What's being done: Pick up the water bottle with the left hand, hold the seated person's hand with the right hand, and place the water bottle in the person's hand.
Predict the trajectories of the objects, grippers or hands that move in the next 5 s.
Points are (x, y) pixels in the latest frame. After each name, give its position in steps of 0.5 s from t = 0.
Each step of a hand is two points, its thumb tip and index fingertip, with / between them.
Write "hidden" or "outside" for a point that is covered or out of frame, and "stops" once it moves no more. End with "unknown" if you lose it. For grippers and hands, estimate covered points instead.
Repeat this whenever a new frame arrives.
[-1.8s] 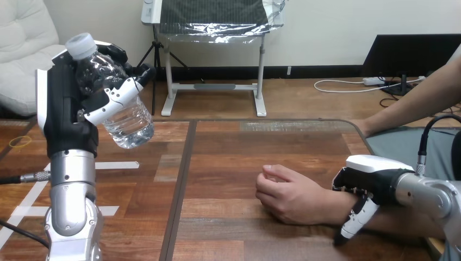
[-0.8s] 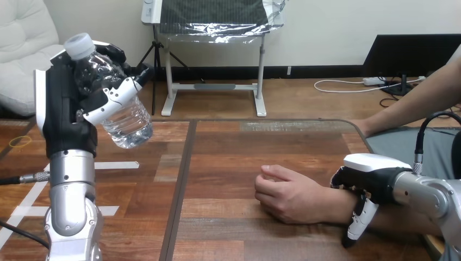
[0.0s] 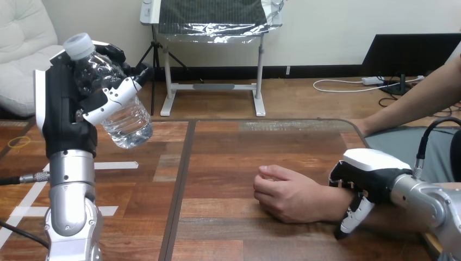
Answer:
clear plastic water bottle: (109, 93) (107, 93) (106, 93) (106, 93) (107, 94) (114, 95) (122, 97) (132, 101) (134, 102) (135, 106) (142, 108)
left robot hand: (149, 69)/(124, 61) (148, 69)/(122, 61) (147, 69)/(121, 61) (147, 69)/(121, 61) (148, 69)/(122, 61) (154, 71)/(128, 62) (163, 75)/(137, 64) (173, 79)/(147, 68) (174, 81)/(149, 71) (174, 84)/(149, 74) (179, 87)/(155, 76)
right robot hand: (339, 236)/(331, 185) (334, 234)/(330, 184) (334, 234)/(329, 184) (333, 235)/(330, 184) (333, 236)/(331, 184) (332, 230)/(330, 178) (328, 221)/(327, 169) (321, 208)/(321, 154) (315, 195)/(315, 141) (312, 188)/(313, 133) (312, 186)/(312, 131)
human hand: (260, 169)/(259, 180) (259, 170)/(258, 180) (259, 169)/(257, 180) (259, 167)/(257, 179) (259, 167)/(257, 179) (257, 159)/(252, 170) (254, 147)/(242, 159) (249, 127)/(223, 149) (243, 110)/(209, 146) (239, 102)/(202, 148) (236, 102)/(200, 148)

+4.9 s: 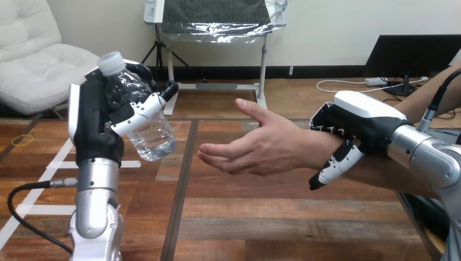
clear plastic water bottle: (138, 108) (155, 109) (175, 111) (196, 115) (209, 116) (215, 113) (220, 110) (221, 109) (222, 108) (227, 104) (233, 99)
left robot hand: (176, 87)/(152, 76) (190, 87)/(168, 77) (207, 89)/(186, 79) (226, 94)/(207, 84) (241, 97)/(222, 87) (249, 93)/(229, 83) (256, 89)/(236, 79) (257, 89)/(237, 79) (258, 90)/(239, 78) (263, 88)/(245, 70) (265, 78)/(250, 52)
right robot hand: (312, 186)/(312, 130) (312, 187)/(311, 131) (310, 187)/(310, 132) (306, 187)/(306, 133) (302, 187)/(301, 133) (300, 187)/(300, 133) (298, 186)/(298, 133) (298, 186)/(298, 133) (299, 186)/(299, 134) stops
human hand: (236, 102)/(200, 147) (235, 105)/(200, 152) (233, 107)/(199, 154) (232, 107)/(196, 152) (234, 105)/(198, 147) (237, 100)/(203, 145) (240, 94)/(209, 143) (240, 94)/(209, 142) (242, 93)/(210, 142) (248, 92)/(215, 139) (256, 92)/(217, 132)

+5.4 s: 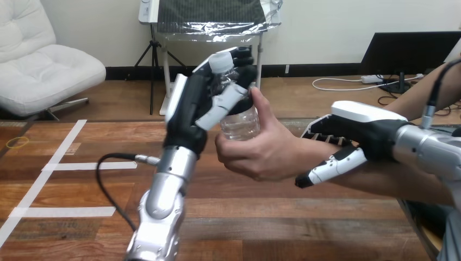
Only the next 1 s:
clear plastic water bottle: (236, 102) (241, 108) (246, 114)
left robot hand: (252, 71)/(249, 51) (226, 69)/(231, 53) (199, 68)/(213, 55)
right robot hand: (297, 182)/(303, 138) (301, 175)/(305, 133) (304, 168)/(307, 128)
human hand: (254, 88)/(218, 136) (260, 95)/(225, 141) (267, 101)/(231, 146)

